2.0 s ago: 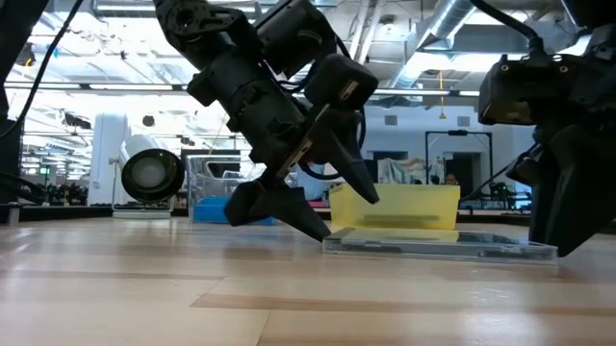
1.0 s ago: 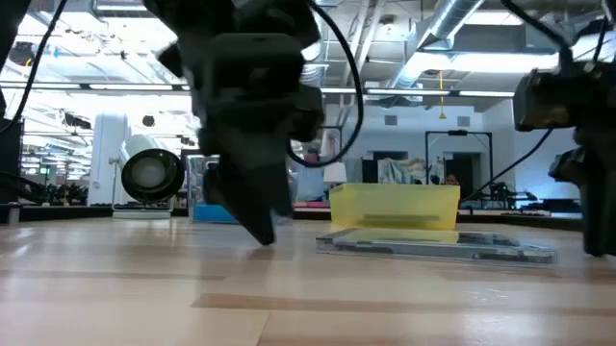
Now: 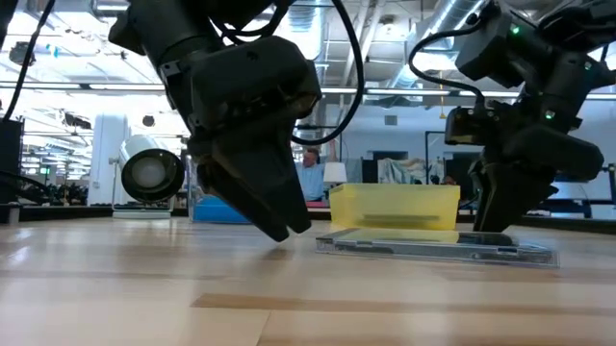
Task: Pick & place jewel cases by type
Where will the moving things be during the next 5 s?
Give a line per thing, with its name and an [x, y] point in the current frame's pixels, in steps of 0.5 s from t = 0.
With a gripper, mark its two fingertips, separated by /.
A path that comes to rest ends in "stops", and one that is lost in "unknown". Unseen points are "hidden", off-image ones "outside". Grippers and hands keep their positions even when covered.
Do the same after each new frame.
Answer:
clear CD jewel case: [434, 246] [436, 247] [445, 249] [446, 249] [457, 250] [459, 251] [458, 251] [438, 253] [419, 255] stops
robot's left gripper: [284, 236]/[302, 227] [290, 241]/[311, 240] [276, 246]/[289, 245] [290, 254]/[306, 254] [294, 243]/[315, 249] [292, 241]/[315, 247] [279, 249]/[294, 261] [284, 244]/[307, 250] [277, 250]/[294, 259] [269, 216]/[279, 216] [273, 208]/[270, 206]
robot's right gripper: [485, 245]/[479, 243] [501, 244]/[494, 245] [518, 246]/[510, 248] [515, 244]/[508, 247] [526, 239]/[518, 244] [534, 211]/[524, 224] [569, 234]/[562, 246] [585, 237]/[572, 257] [533, 228]/[518, 253] [485, 167]/[474, 186] [417, 203]/[415, 212]

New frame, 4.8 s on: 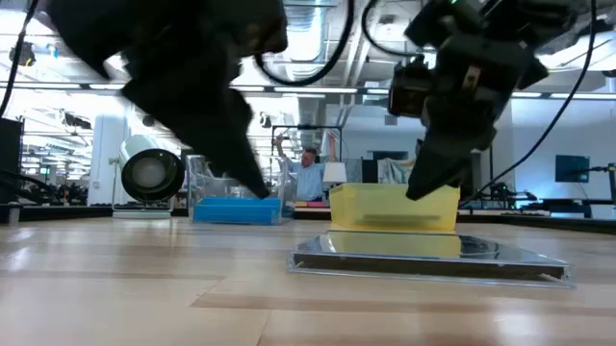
clear CD jewel case: [421, 255] [419, 255] [418, 255] [417, 256] [395, 253] [370, 248] [365, 247] stops
robot's left gripper: [269, 192]/[264, 186] [314, 214]/[310, 189] [316, 260]/[288, 225] [309, 306]/[304, 309] [275, 312]/[269, 332] [249, 295]/[243, 318] [212, 278]/[206, 298] [197, 284]/[215, 291] [188, 285]/[207, 293] [189, 285]/[217, 292] [211, 285]/[245, 308]
robot's right gripper: [414, 186]/[412, 197] [421, 215]/[420, 224] [433, 234]/[430, 243] [444, 233]/[440, 243] [460, 229]/[457, 242] [438, 222]/[441, 236] [436, 231]/[440, 243] [421, 226]/[428, 240] [425, 224]/[437, 254] [416, 226]/[430, 253] [423, 232]/[435, 259]

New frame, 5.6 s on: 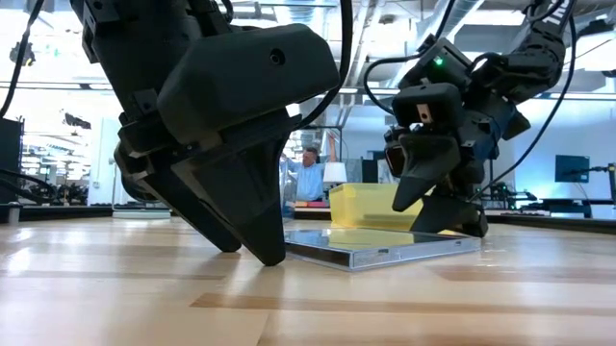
clear CD jewel case: [364, 247] [362, 247] [360, 247] [356, 247] [359, 248] [387, 254] [395, 255] [396, 255] [407, 255] [424, 256] [420, 257]
robot's left gripper: [211, 285]/[245, 308] [212, 284]/[247, 307] [211, 283]/[244, 307] [217, 283]/[250, 308] [190, 291]/[220, 321] [181, 290]/[211, 321] [194, 289]/[222, 322] [200, 281]/[211, 325] [218, 286]/[222, 333] [237, 308]/outside [223, 310]/outside
robot's right gripper: [414, 234]/[427, 261] [410, 238]/[425, 264] [417, 246]/[433, 271] [404, 231]/[418, 259] [405, 206]/[416, 240] [448, 221]/[457, 255] [486, 260]/[497, 285] [534, 257]/[554, 284] [511, 251]/[534, 278] [500, 250]/[524, 279] [484, 253]/[508, 283]

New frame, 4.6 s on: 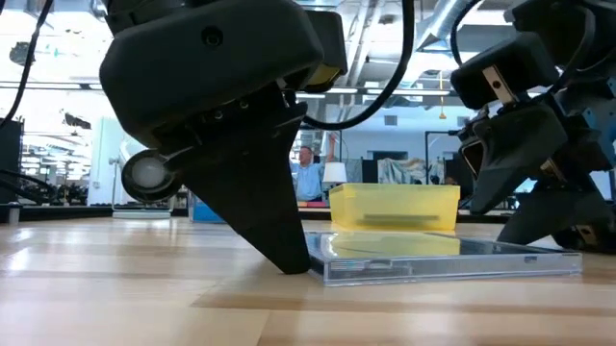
robot's left gripper: [235, 309]/outside [221, 308]/outside [220, 305]/outside [224, 312]/outside [232, 311]/outside stops
robot's right gripper: [499, 252]/[523, 281] [487, 251]/[511, 282] [525, 225]/[538, 256] [556, 239]/[578, 272] [503, 244]/[542, 282] [514, 246]/[553, 281] [504, 253]/[539, 286] [488, 241]/[537, 286] [461, 243]/[510, 294] [471, 238]/[512, 290] [502, 181]/[527, 247]

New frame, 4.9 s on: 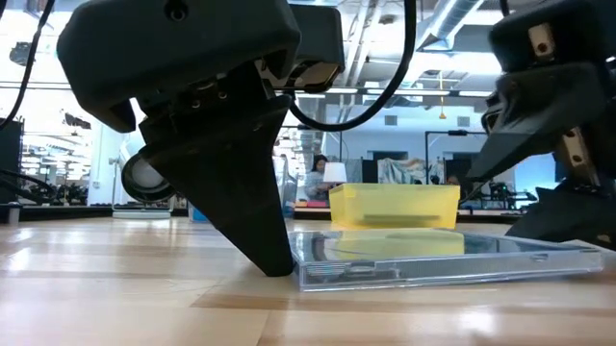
clear CD jewel case: [427, 257] [446, 262] [441, 262] [438, 260] [437, 253] [427, 227] [410, 189] [388, 167] [379, 161] stops
robot's left gripper: [233, 310]/outside [232, 310]/outside [233, 311]/[225, 344] [232, 311]/outside [231, 311]/outside [230, 311]/outside [233, 309]/[219, 344] [238, 306]/[226, 341] [240, 304]/[230, 338] [244, 302]/[235, 336] [245, 301]/[236, 335]
robot's right gripper: [492, 198]/[522, 261] [540, 214]/[583, 272] [481, 221]/[526, 281] [467, 180]/[496, 247] [494, 137]/[514, 217] [476, 71]/[488, 157] [449, 38]/[451, 113] [416, 35]/[416, 101] [407, 32]/[405, 99] [402, 38]/[400, 104] [401, 32]/[397, 92]

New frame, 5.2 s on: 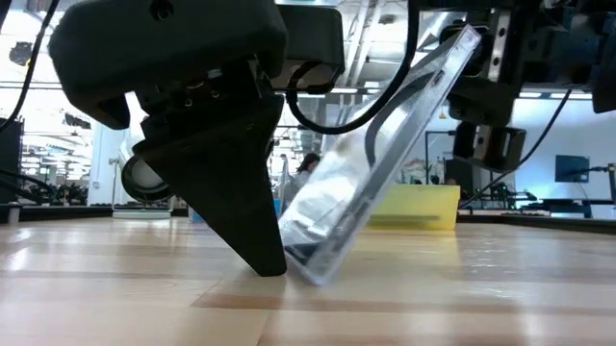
clear CD jewel case: [376, 161] [363, 154] [351, 147] [428, 248] [441, 256] [441, 256] [441, 256] [441, 256] [437, 256] [430, 256] [426, 256]
robot's left gripper: [243, 295]/[242, 327] [234, 291]/[240, 324] [217, 293]/[229, 329] [216, 296]/[224, 333] [213, 298]/[218, 338] [244, 294]/[233, 335] [255, 292]/[244, 327] [243, 253]/[234, 278] [230, 246]/[215, 262] [255, 91]/[246, 75] [236, 167]/[223, 158]
robot's right gripper: [406, 32]/[401, 91] [394, 5]/[389, 70] outside/[376, 48] outside/[355, 44] [448, 106]/[446, 157] outside/[592, 182] outside outside outside/[612, 275] [612, 259]/[592, 268] [611, 258]/[591, 266]

